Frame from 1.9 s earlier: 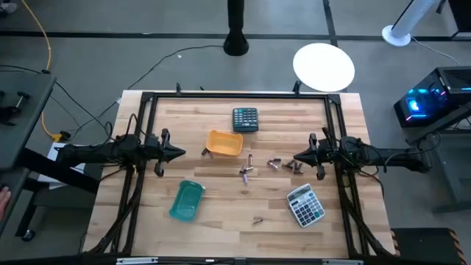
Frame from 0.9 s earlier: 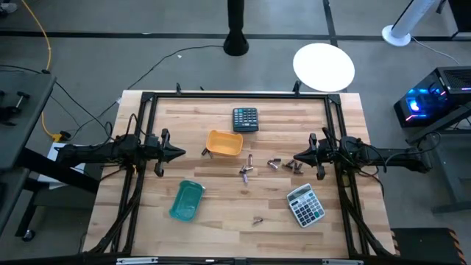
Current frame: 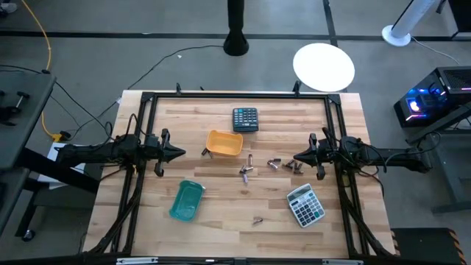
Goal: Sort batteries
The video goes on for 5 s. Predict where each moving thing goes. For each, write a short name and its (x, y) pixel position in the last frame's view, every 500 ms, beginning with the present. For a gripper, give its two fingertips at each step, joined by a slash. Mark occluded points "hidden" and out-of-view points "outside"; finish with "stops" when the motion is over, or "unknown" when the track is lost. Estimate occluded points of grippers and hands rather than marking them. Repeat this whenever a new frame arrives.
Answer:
black battery: (277, 160) (277, 160) (277, 160) (277, 160) (277, 160) (277, 160) hidden hidden hidden hidden (225, 139)
black battery: (287, 166) (287, 166) (287, 166) hidden hidden hidden hidden (266, 146) hidden hidden hidden
black battery: (290, 163) (290, 163) (290, 163) hidden hidden hidden hidden (285, 152) (283, 151) (280, 149) (278, 147)
robot's right gripper: (293, 158)/(293, 158) (293, 158)/(293, 158) (314, 113)/(314, 113) (288, 162)/(289, 161) (280, 167)/(282, 161) (286, 168)/(288, 162) (286, 165)/(287, 164) (250, 143)/(250, 142) (230, 146)/(231, 141) (261, 130)/(262, 123) (264, 128)/(264, 121)

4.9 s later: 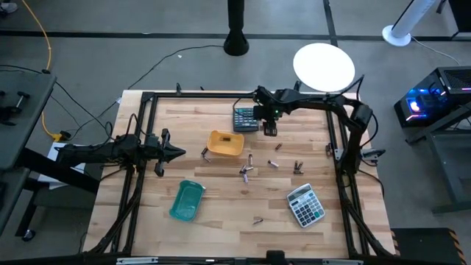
black battery: (205, 152) (205, 152) (205, 152) (205, 152) (205, 152) (205, 152) (205, 152) hidden hidden hidden (235, 146)
robot's left gripper: (185, 152)/(185, 152) (185, 152)/(185, 152) (185, 152)/(185, 152) (185, 152)/(185, 152) (159, 118)/(159, 118) (189, 146)/(189, 146) (197, 150)/(201, 154) (200, 150)/(205, 155) (190, 150)/(191, 151) (218, 141)/(218, 142) (220, 136)/(224, 145)
robot's right gripper: (264, 126)/(264, 119) (265, 133)/(266, 128) (255, 132)/(255, 131) (232, 140)/(235, 134) (228, 132)/(231, 126) (241, 126)/(243, 119) (271, 124)/(275, 116) (282, 119)/(287, 112) (281, 118)/(286, 111) (279, 116)/(284, 109) (287, 128)/(292, 122)

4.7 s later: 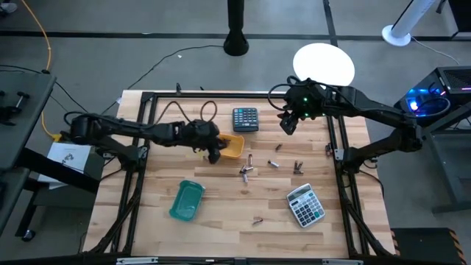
robot's left gripper: (225, 142)/(227, 146) (215, 131)/(219, 140) (212, 127)/(217, 136) (211, 128)/(216, 137) (208, 126)/(213, 134) (207, 125)/(213, 134) (207, 125)/(213, 134) (206, 126)/(212, 134) (203, 126)/(208, 135) (190, 108)/(196, 116) (189, 109)/(196, 115)
robot's right gripper: (279, 116)/(283, 109) (295, 148)/(302, 143) (299, 165)/(307, 165) (302, 163)/(308, 165) (305, 160)/(311, 160) (309, 170)/(315, 171) (306, 167)/(311, 170) (302, 166)/(306, 169) (303, 159)/(303, 159) (260, 137)/(260, 137) (228, 142)/(230, 141)

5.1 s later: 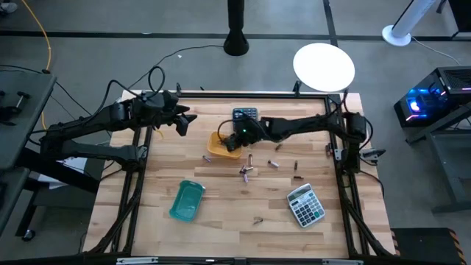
black battery: (278, 147) hidden hidden hidden hidden hidden (215, 145) stops
black battery: (296, 166) (296, 166) (296, 166) (296, 166) (296, 166) (296, 166) (296, 166) (296, 166) (296, 166) hidden (217, 147)
robot's left gripper: (189, 109)/(196, 115) (186, 119)/(193, 126) (188, 122)/(195, 128) (188, 123)/(195, 130) (195, 129)/(201, 134) stops
robot's right gripper: (228, 142)/(231, 141) (278, 149)/(287, 146) (278, 146)/(286, 148) (279, 145)/(280, 145) (239, 134)/(239, 134) (229, 139)/(235, 136) (283, 167)/(291, 163) (292, 166)/(301, 167) (276, 153)/(277, 153) (236, 140)/(238, 139) (262, 153)/(268, 147)

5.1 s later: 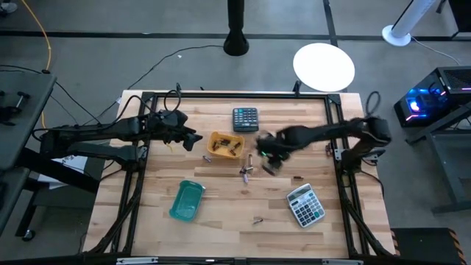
black battery: (298, 177) hidden hidden hidden (223, 146) stops
black battery: (327, 149) hidden (327, 149) (327, 149) (327, 149) (327, 149) (327, 149) (325, 150) (315, 153) (312, 155) (311, 155)
black battery: (330, 148) hidden hidden hidden (330, 148) (330, 148) (330, 148) (327, 149) (318, 153) stops
robot's right gripper: (276, 162)/(281, 155) (297, 183)/(300, 176) (296, 174)/(296, 174) (245, 138)/(246, 137) (237, 139)/(240, 135) (308, 141)/(316, 139) (325, 149)/(332, 148) (320, 151)/(326, 149) (313, 157)/(320, 155) stops

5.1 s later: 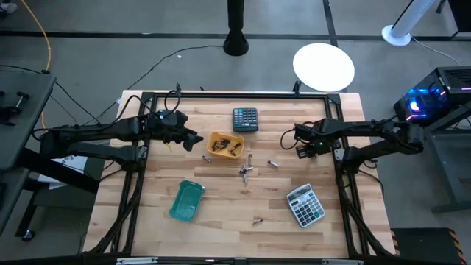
black battery: (233, 152) (233, 152) (233, 152) (229, 152) (226, 151) (223, 150) (223, 150) (223, 150) (223, 150) (223, 150) (226, 153)
black battery: (311, 155) (307, 157) (304, 157) (279, 152) (255, 148) (235, 144) (235, 144) (235, 144) hidden hidden (234, 144)
black battery: (315, 154) (312, 154) (312, 154) (312, 154) (312, 154) (312, 154) (312, 154) hidden hidden hidden (223, 150)
robot's left gripper: (197, 134)/(203, 138) (197, 134)/(203, 138) (197, 134)/(203, 138) (197, 134)/(203, 138) (197, 134)/(203, 138) (197, 134)/(203, 138) (197, 133)/(203, 138) (200, 132)/(206, 136) (206, 125)/(209, 131) (194, 131)/(197, 137) (195, 137)/(198, 145)
robot's right gripper: (311, 155)/(318, 154) (300, 156)/(307, 155) (299, 159)/(306, 157) (263, 142)/(264, 142) (229, 142)/(234, 139) (291, 153)/(299, 149) (307, 157)/(315, 155) (295, 153)/(296, 153) (243, 141)/(244, 141) (229, 147)/(234, 144) (257, 142)/(263, 136)

